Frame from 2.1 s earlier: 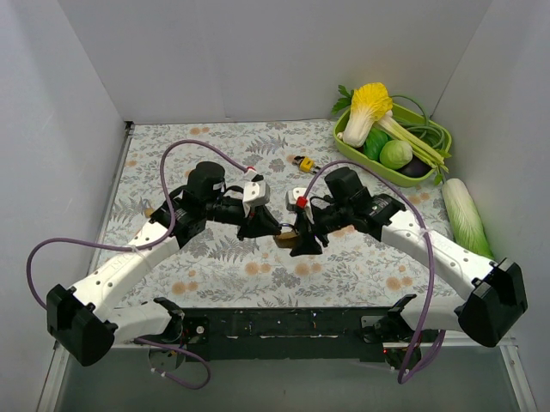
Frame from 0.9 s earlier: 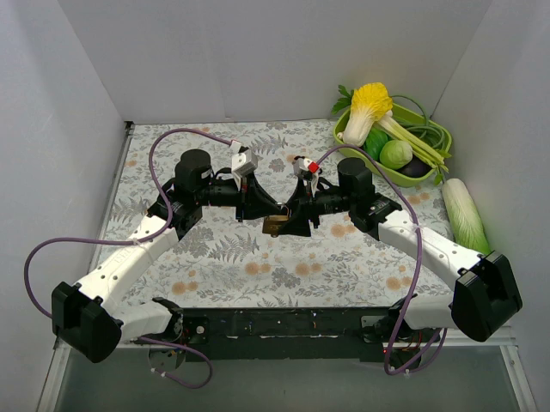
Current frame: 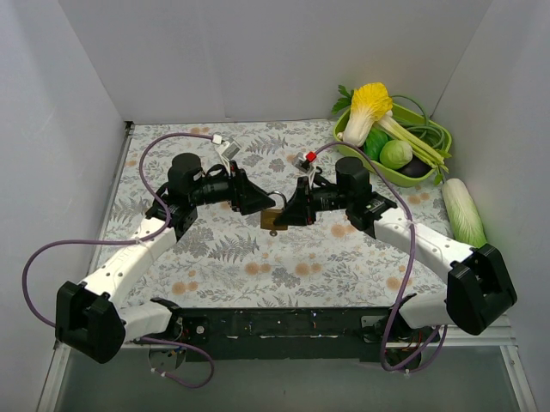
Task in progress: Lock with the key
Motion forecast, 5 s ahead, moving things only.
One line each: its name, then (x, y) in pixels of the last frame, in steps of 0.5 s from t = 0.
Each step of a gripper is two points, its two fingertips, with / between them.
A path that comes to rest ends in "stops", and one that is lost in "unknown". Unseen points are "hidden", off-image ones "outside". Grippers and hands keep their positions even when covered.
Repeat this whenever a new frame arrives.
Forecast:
large brass padlock: (273, 214) (271, 212) (270, 212) (267, 199) (265, 193) (267, 190) (264, 190) (256, 192) (253, 191) stops
small silver key: (273, 233) (272, 231) (271, 231) hidden (274, 212) (276, 209) hidden hidden hidden hidden hidden
robot's left gripper: (267, 194)/(275, 201) (261, 190)/(271, 191) (270, 196)/(272, 197) (258, 183)/(259, 183) (260, 179)/(261, 179) (250, 180)/(262, 173) (254, 190)/(271, 180) (253, 194)/(270, 182) (256, 194)/(270, 182) (253, 193)/(264, 182) (250, 188)/(259, 175)
robot's right gripper: (274, 219)/(274, 217) (274, 216)/(275, 214) (269, 219)/(270, 217) (270, 213)/(273, 204) (266, 204)/(266, 202) (267, 197)/(269, 197) (265, 200)/(267, 198) (258, 200)/(261, 199) (258, 199)/(260, 197) (250, 200)/(263, 191) (256, 200)/(261, 196)

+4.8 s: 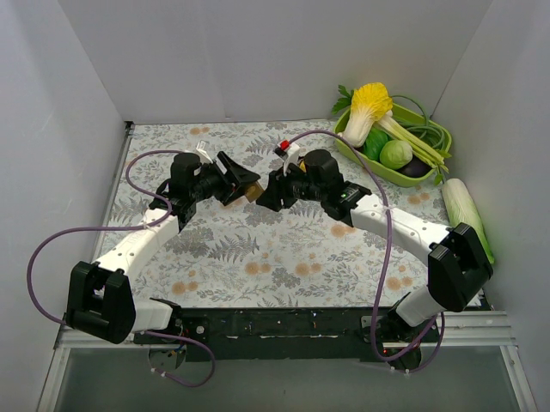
large brass padlock: (250, 188) (251, 187) (245, 185) (215, 175) (185, 201) stops
small silver key: hidden hidden hidden (257, 201) (264, 199) (267, 198) (267, 198) (269, 194) (268, 183) (260, 174) (261, 177)
robot's left gripper: (249, 188)/(258, 176) (249, 188)/(258, 174) (246, 187)/(254, 172) (209, 176)/(223, 164) (176, 201)/(194, 195) (175, 206)/(193, 202) (173, 206)/(193, 202) (174, 197)/(198, 190) (218, 162)/(230, 151) (253, 173)/(261, 165) (261, 173)/(263, 172)
robot's right gripper: (256, 201)/(264, 194) (256, 200)/(260, 197) (258, 199)/(258, 199) (259, 204)/(259, 204) (268, 202)/(268, 202) (270, 202)/(270, 202) (270, 201)/(270, 201) (270, 201)/(270, 201) (275, 175)/(275, 175) (263, 177)/(263, 177) (262, 179)/(262, 179)

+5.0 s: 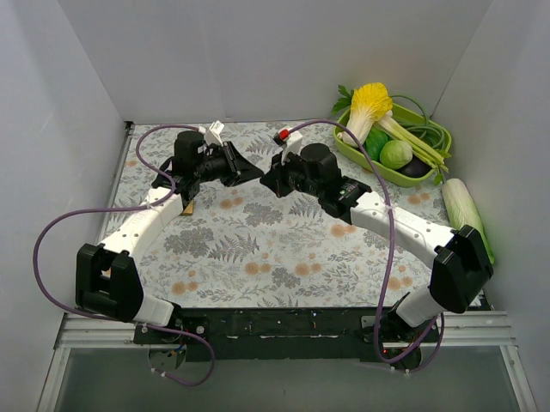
small silver key: (261, 177) (247, 183) (225, 213) (211, 211) (207, 210) (207, 210) (207, 210) (207, 210) (207, 210) (207, 210) hidden
orange padlock: hidden hidden (352, 203) (352, 203) (352, 203) (352, 203) (352, 203) (348, 197) (337, 179) (326, 164) (315, 171)
black-headed keys on a ring: hidden (331, 202) (331, 202) (331, 202) (331, 202) (331, 202) (331, 202) (328, 193) (322, 169) (315, 147) hidden
robot's left gripper: (261, 173)/(263, 172) (246, 177)/(247, 177) (224, 211)/(225, 211) (208, 208)/(209, 208) (201, 207)/(213, 207) (205, 164)/(231, 164) (212, 158)/(235, 159) (216, 156)/(238, 157) (216, 157)/(238, 157) (227, 159)/(245, 164) (280, 176)/(299, 197)
robot's right gripper: (262, 179)/(262, 179) (269, 184)/(285, 173) (290, 195)/(307, 184) (290, 197)/(307, 185) (293, 196)/(311, 185) (320, 211)/(333, 193) (346, 209)/(353, 189) (344, 206)/(349, 189) (340, 208)/(342, 197) (319, 154)/(329, 150) (312, 161)/(322, 168)

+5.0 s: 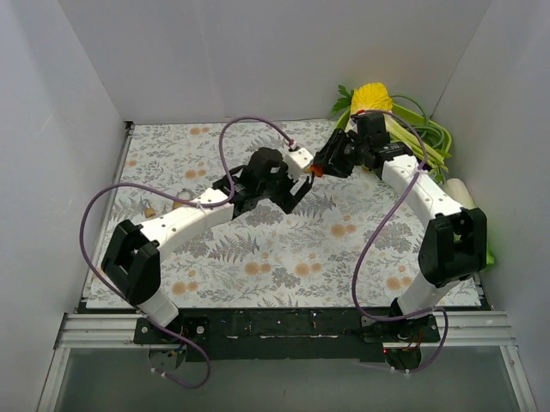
orange padlock: (315, 172) hidden hidden hidden (266, 154) (275, 184) (284, 196) (289, 203) (290, 205) (290, 212) (289, 213)
black-headed keys on a ring: hidden hidden hidden (320, 173) (278, 143) (293, 179) hidden (306, 212) hidden hidden hidden
robot's left gripper: (281, 178)/(300, 199) (295, 181)/(311, 199) (296, 186)/(297, 187) (291, 189)/(293, 190) (262, 168)/(263, 170) (266, 197)/(267, 199) (280, 213)/(280, 215) (280, 210)/(280, 212) (282, 213)/(282, 215) (286, 222)/(286, 224) (288, 221)/(288, 223)
robot's right gripper: (311, 163)/(321, 170) (307, 167)/(316, 176) (305, 170)/(313, 180) (307, 161)/(322, 180) (321, 149)/(335, 152) (321, 197)/(322, 167) (298, 220)/(292, 193) (293, 212)/(292, 203) (293, 215)/(292, 206) (290, 224)/(290, 216) (290, 223)/(290, 214)

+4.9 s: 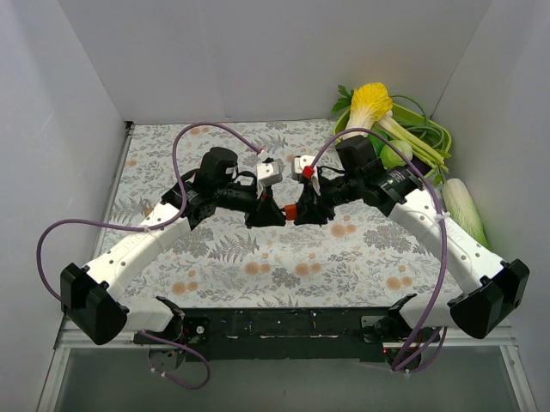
orange padlock: (290, 212) (288, 220) (287, 215) (287, 217) (287, 201) (289, 147) (276, 146) (273, 148) (270, 150) (267, 153) (266, 154)
black-headed keys on a ring: hidden (308, 227) hidden hidden (306, 214) (308, 177) hidden (285, 177) (284, 176) (282, 174) (278, 171)
robot's left gripper: (288, 221)/(288, 223) (287, 228)/(288, 230) (283, 222)/(283, 224) (283, 223)/(283, 226) (262, 180)/(276, 200) (257, 153)/(268, 141) (271, 151)/(278, 138) (272, 149)/(277, 141) (271, 150)/(275, 143) (265, 150)/(269, 143) (266, 151)/(270, 143)
robot's right gripper: (291, 222)/(290, 214) (288, 230)/(288, 222) (291, 230)/(288, 217) (293, 227)/(290, 215) (292, 211)/(293, 205) (289, 155)/(293, 150) (271, 159)/(276, 155) (269, 157)/(274, 153) (263, 162)/(277, 150) (275, 169)/(284, 160) (275, 169)/(279, 165)

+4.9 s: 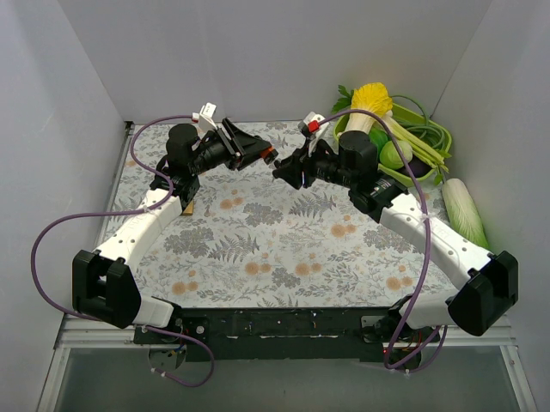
orange padlock: (266, 154) (266, 154) (265, 155) (242, 151) (223, 201) (225, 203) (227, 206) stops
black-headed keys on a ring: (278, 170) (278, 174) (278, 176) (281, 191) (278, 196) (272, 198) (266, 200) (259, 202) (253, 207) (250, 211) (249, 212)
robot's left gripper: (266, 151)/(270, 143) (265, 152)/(269, 144) (263, 152)/(267, 145) (239, 149)/(245, 142) (220, 203)/(231, 200) (221, 210)/(232, 208) (220, 208)/(239, 204) (212, 189)/(237, 181) (200, 173)/(222, 160) (200, 173)/(222, 160) (205, 173)/(226, 160)
robot's right gripper: (274, 170)/(281, 162) (276, 167)/(276, 167) (278, 169)/(278, 169) (283, 185)/(283, 185) (279, 193)/(279, 193) (272, 201)/(272, 201) (267, 200)/(267, 200) (262, 202)/(262, 202) (252, 202)/(252, 202) (243, 201)/(253, 198) (284, 161)/(297, 147)

